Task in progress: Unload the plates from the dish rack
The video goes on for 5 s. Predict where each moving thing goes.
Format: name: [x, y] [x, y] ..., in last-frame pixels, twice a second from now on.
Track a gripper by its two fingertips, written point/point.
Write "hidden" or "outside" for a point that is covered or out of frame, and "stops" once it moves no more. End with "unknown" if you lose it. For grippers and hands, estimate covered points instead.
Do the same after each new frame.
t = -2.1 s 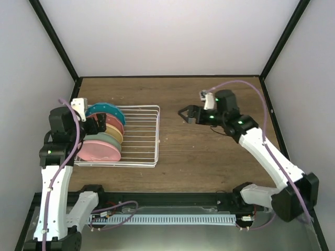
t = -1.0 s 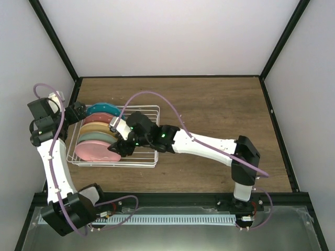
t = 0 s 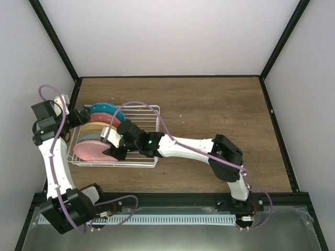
plain pink plate: [96, 151] [98, 151] [100, 146] [104, 133] [141, 107] [216, 74] [249, 99] [242, 111] [240, 114] stops
robot's left gripper: [71, 116]/[89, 109] [72, 118]/[90, 111] [73, 117]/[90, 109] [66, 105]/[84, 96] [62, 94]/[79, 84] [65, 97]/[82, 88] [69, 102]/[85, 93] [69, 103]/[86, 94] [69, 104]/[86, 95] [68, 106]/[85, 97] [70, 108]/[86, 99]
robot's right gripper: [103, 154]/[107, 143] [102, 146]/[104, 142] [107, 138]/[108, 135] [112, 127]/[113, 124] [160, 85]/[163, 83] [235, 80]/[237, 81] [261, 105]/[263, 107] [254, 117]/[255, 118] [252, 118]/[260, 127] [203, 87]/[215, 85] [137, 129]/[143, 118]

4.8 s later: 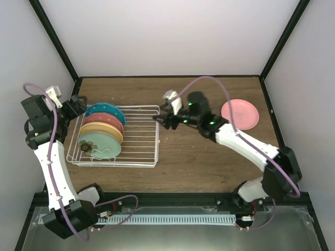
green plate with flower: [99, 145] [99, 145] [99, 145] [99, 145] [100, 145] [101, 145] [104, 142] [106, 132] [128, 108] [187, 74] [226, 94]
robot's left gripper: [69, 107]/[86, 98] [70, 109]/[87, 100] [71, 110]/[87, 100] [71, 110]/[87, 101] [71, 111]/[88, 101] [73, 113]/[89, 103] [72, 108]/[87, 98] [66, 97]/[81, 87] [62, 87]/[76, 76] stops
robot's right gripper: [153, 117]/[160, 108] [119, 131]/[123, 120] [107, 142]/[110, 132] [107, 142]/[110, 133] [108, 139]/[109, 137] [109, 138]/[110, 136] [112, 136]/[112, 133] [115, 126]/[116, 124] [134, 105]/[136, 103] [199, 71]/[201, 71] [251, 99]/[253, 100]

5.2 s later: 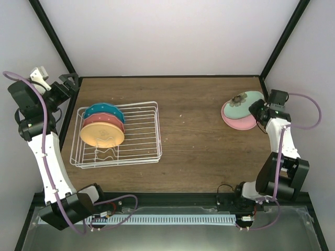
green plate with flower: [244, 105] [243, 106] [239, 109] [238, 105] [236, 106] [236, 109] stops
robot's left gripper: [62, 85]/[76, 74] [63, 87]/[77, 76] [63, 87]/[77, 77] [63, 88]/[78, 77] [64, 90]/[79, 79] [66, 91]/[80, 81] [67, 93]/[81, 82] stops
robot's right gripper: [254, 108]/[255, 110] [251, 111]/[252, 112] [249, 113]/[249, 115] [248, 108]/[249, 110] [245, 110]/[246, 113] [244, 109]/[248, 118] [246, 110]/[252, 118] [240, 118]/[248, 125] [238, 118]/[246, 125] [243, 110]/[251, 118] [238, 100]/[246, 107]

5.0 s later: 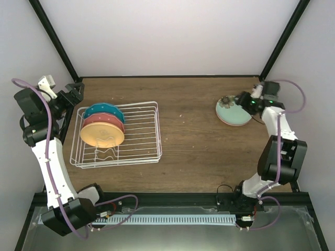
yellow plate: [102, 135] [102, 135] [102, 135] [102, 135] [103, 134] [106, 130] [111, 122] [149, 95] [222, 79] [229, 103] [235, 105]
robot's right gripper: [232, 98]/[241, 104] [147, 109]/[153, 101] [115, 127]/[118, 117] [108, 128]/[111, 120] [110, 128]/[112, 123] [115, 124]/[116, 122] [124, 110]/[125, 109] [163, 82]/[164, 81] [243, 83]/[244, 83] [247, 109]/[248, 109] [250, 112]/[251, 113]

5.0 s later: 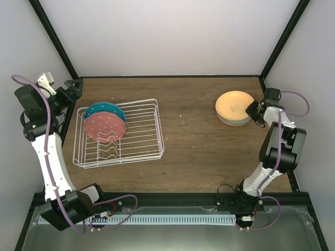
red polka-dot plate: [105, 127] [105, 127] [105, 127] [105, 127] [105, 127] [105, 127] [105, 127] [105, 127] [105, 129] [106, 129] [108, 119]
robot's left gripper: [68, 91]/[81, 81] [68, 92]/[82, 82] [68, 93]/[83, 83] [69, 93]/[83, 83] [67, 101]/[85, 93] [68, 109]/[87, 102] [69, 110]/[87, 103] [69, 110]/[88, 103] [66, 104]/[84, 96] [65, 101]/[82, 91] [65, 100]/[82, 90]
robot's right gripper: [250, 112]/[251, 113] [248, 112]/[255, 119] [254, 89]/[262, 95] [147, 96]/[153, 89] [120, 112]/[125, 104] [116, 121]/[120, 113] [114, 122]/[117, 116] [114, 118]/[115, 116] [114, 120]/[115, 118] [117, 121]/[119, 118] [117, 112]/[118, 110]

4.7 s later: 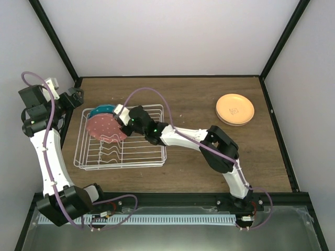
red polka-dot plate: [107, 128] [110, 111] [126, 100] [186, 67] [200, 102] [191, 115] [188, 118] stops
robot's left gripper: [65, 100]/[82, 91] [63, 97]/[80, 87] [62, 95]/[79, 84] [62, 93]/[78, 83] [62, 93]/[79, 83] [62, 93]/[79, 83] [62, 93]/[79, 83] [63, 94]/[79, 85] [63, 96]/[80, 86] stops
robot's right gripper: [117, 118]/[119, 116] [121, 102]/[123, 100] [138, 93]/[140, 91] [202, 64]/[206, 63] [217, 100]/[219, 101] [206, 112]/[208, 114] [202, 114]/[207, 117] [195, 105]/[201, 108] [127, 100]/[132, 95] [114, 111]/[119, 103] [115, 115]/[117, 110]

